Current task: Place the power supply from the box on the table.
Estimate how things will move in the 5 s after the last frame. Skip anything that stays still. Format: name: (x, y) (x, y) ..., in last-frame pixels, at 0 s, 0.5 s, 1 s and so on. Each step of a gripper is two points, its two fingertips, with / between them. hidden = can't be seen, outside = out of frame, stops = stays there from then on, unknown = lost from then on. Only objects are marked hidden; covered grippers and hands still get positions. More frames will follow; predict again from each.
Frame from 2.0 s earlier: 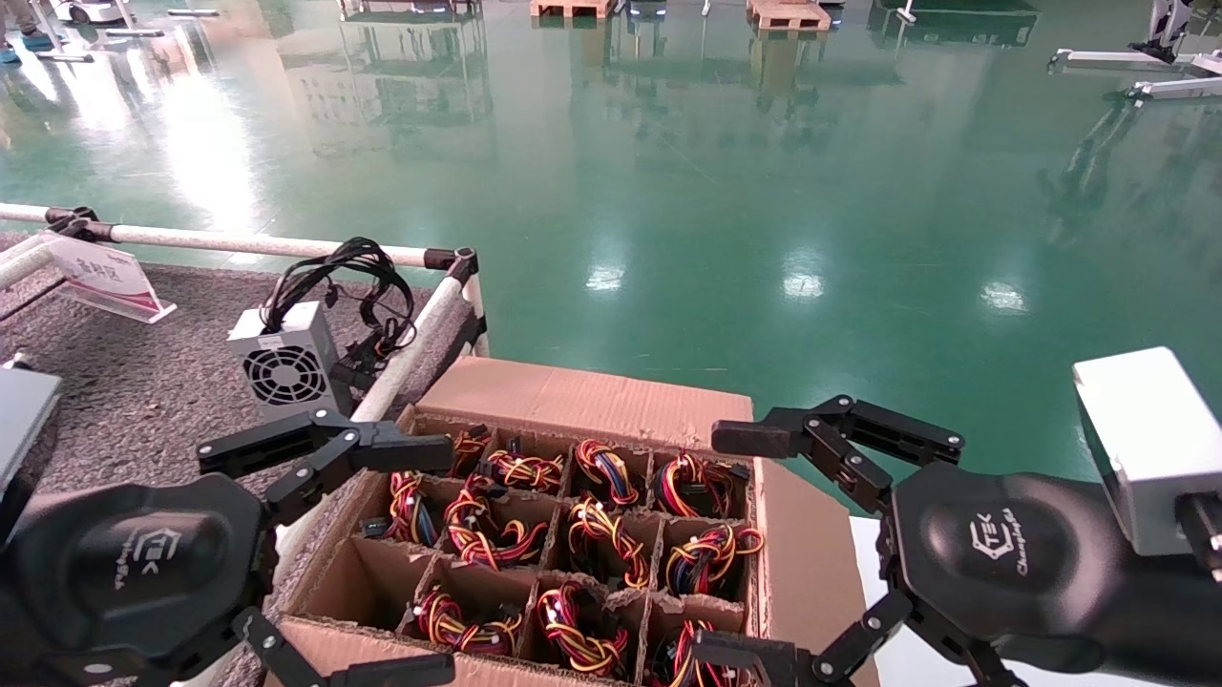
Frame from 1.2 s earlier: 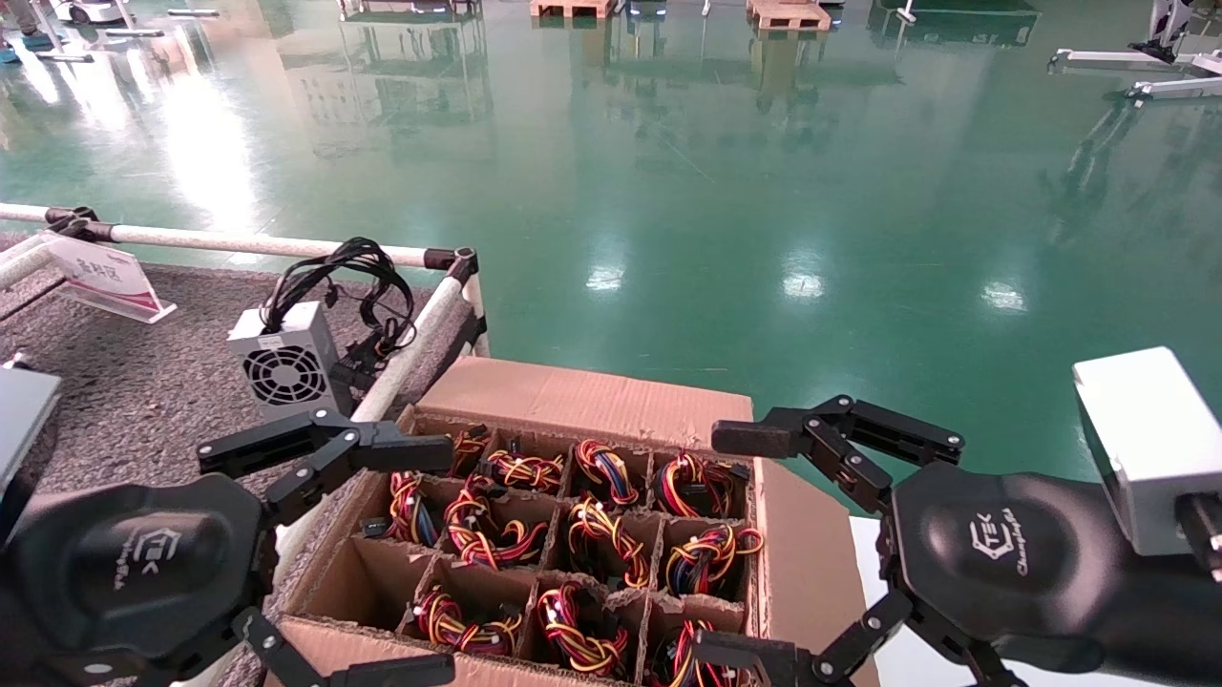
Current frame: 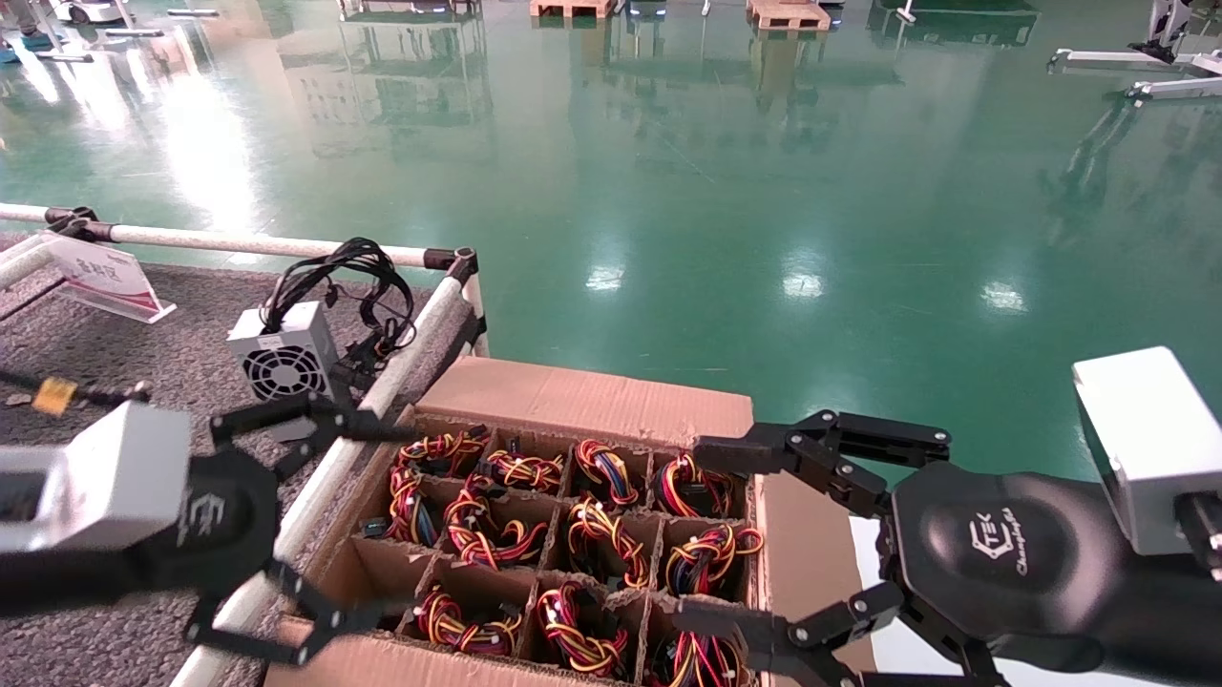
left gripper: (422, 433)/(412, 605) (420, 376)/(437, 508) (418, 365)/(416, 487) (408, 374)/(394, 490) (407, 402)/(383, 515) (419, 416)/(390, 523) (424, 415)/(394, 522) (429, 414)/(398, 520) (435, 413)/(401, 517) (432, 419)/(400, 516) (425, 434)/(397, 510)
right gripper: (693, 452)/(674, 613) (674, 489)/(664, 567) (670, 515)/(666, 534) stops

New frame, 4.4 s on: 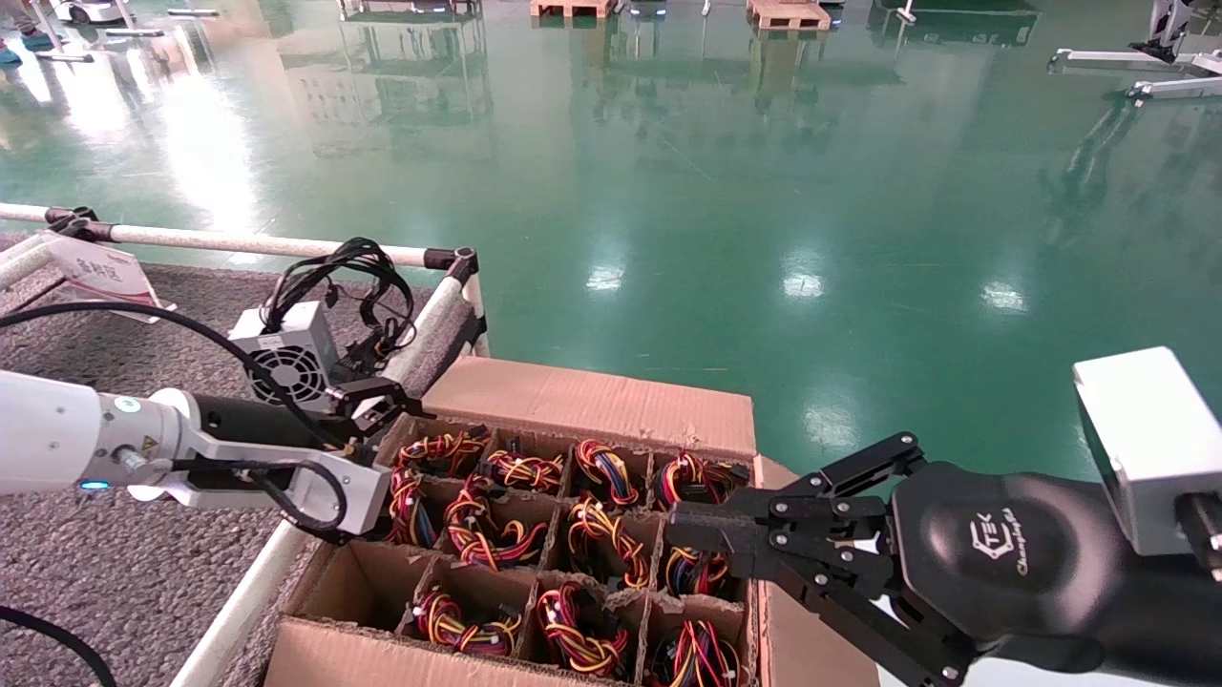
grey power supply with coloured cables: (403, 529) (403, 529) (403, 529) (405, 523) (409, 509) (414, 495) (413, 442) (404, 332) (395, 221) (322, 113) (192, 85)
left gripper: (433, 416)/(401, 517) (426, 431)/(398, 511) (419, 445)/(395, 505) (414, 438)/(395, 482) (413, 398)/(399, 433) (413, 358)/(402, 384) (412, 334)/(405, 355) outside outside outside outside

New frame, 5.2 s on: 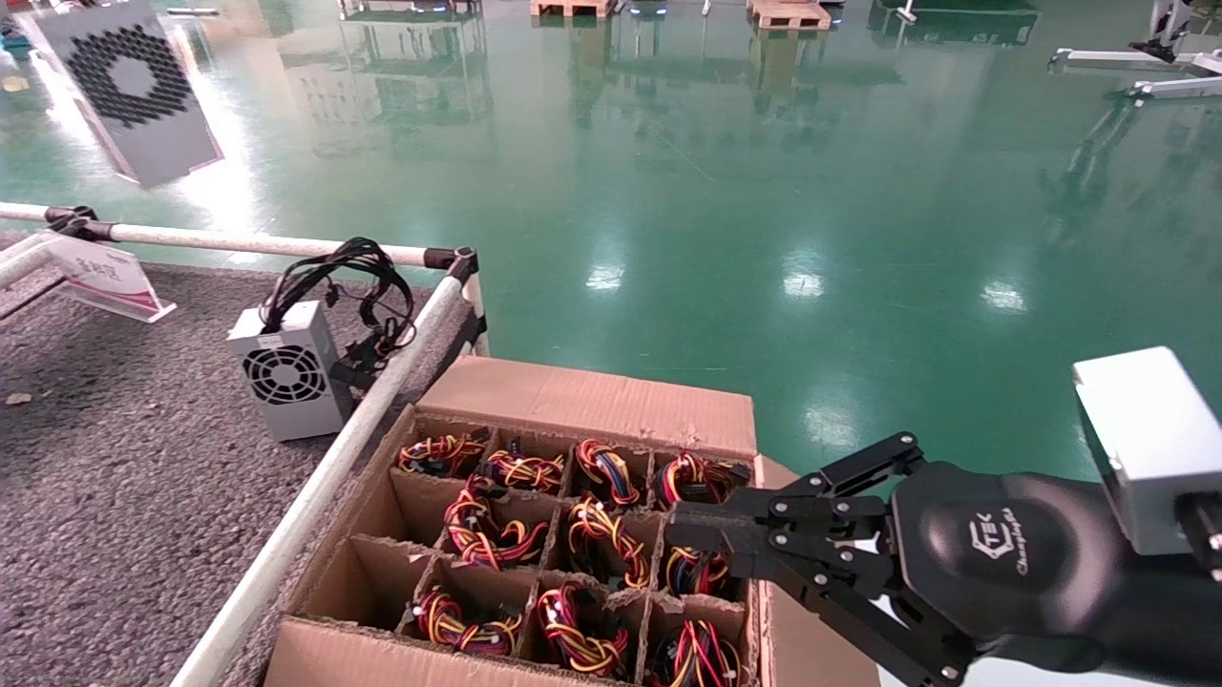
grey power supply with coloured cables: (128, 90) (122, 154) (116, 218) (111, 282) (138, 311) (165, 340) (180, 353) stops
left gripper: outside outside outside (10, 86)/(2, 113) (60, 122)/(50, 147) (110, 157)/(99, 181) (132, 171)/(122, 197) (136, 176)/(122, 212) (139, 186)/(118, 235) (142, 196)/(114, 258) (147, 190)/(120, 272)

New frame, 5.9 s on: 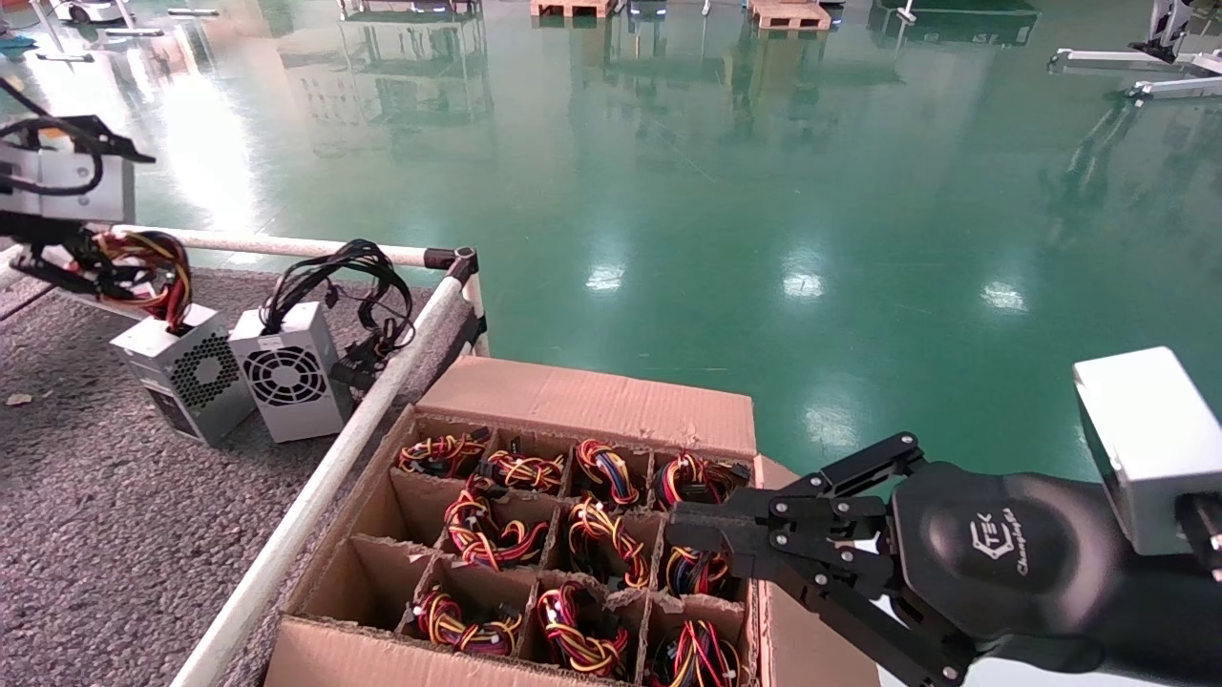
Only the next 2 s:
left gripper: (157, 158)/(143, 288) (160, 133)/(146, 249) (172, 129)/(164, 246) (204, 126)/(212, 241) (242, 126)/(268, 238)

